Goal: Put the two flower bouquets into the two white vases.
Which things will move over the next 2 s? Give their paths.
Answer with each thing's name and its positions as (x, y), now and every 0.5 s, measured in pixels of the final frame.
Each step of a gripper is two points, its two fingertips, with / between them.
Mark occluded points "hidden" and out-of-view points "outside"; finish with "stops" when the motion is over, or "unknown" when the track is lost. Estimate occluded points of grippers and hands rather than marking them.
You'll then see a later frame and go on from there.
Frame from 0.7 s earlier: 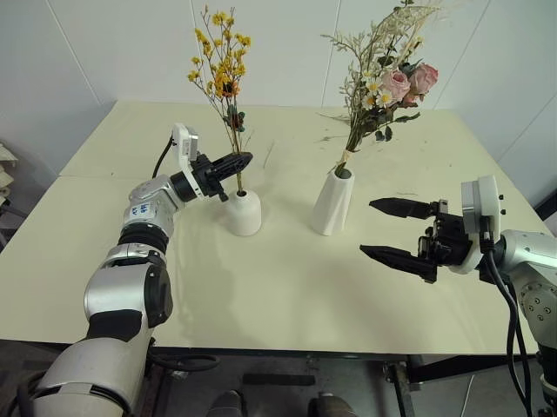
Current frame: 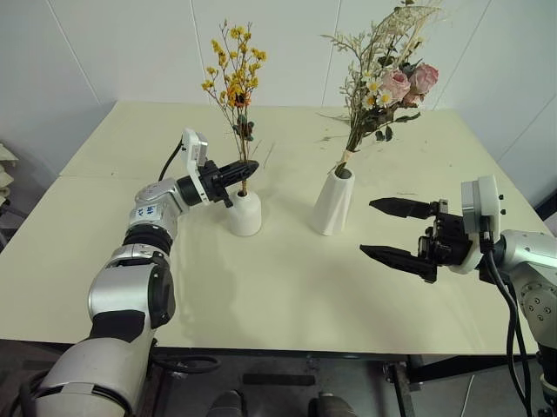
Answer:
yellow flower bouquet: (238, 97) (243, 110) (246, 127) (250, 136) (252, 136)
left gripper: (257, 162)/(259, 165) (256, 171)/(258, 174) (251, 176)/(259, 185) (228, 168)/(241, 192) (205, 159)/(213, 190)
right gripper: (369, 203)/(359, 247) (369, 203)/(359, 247) (369, 203)/(359, 247) (376, 199)/(366, 242) (386, 194)/(376, 235)

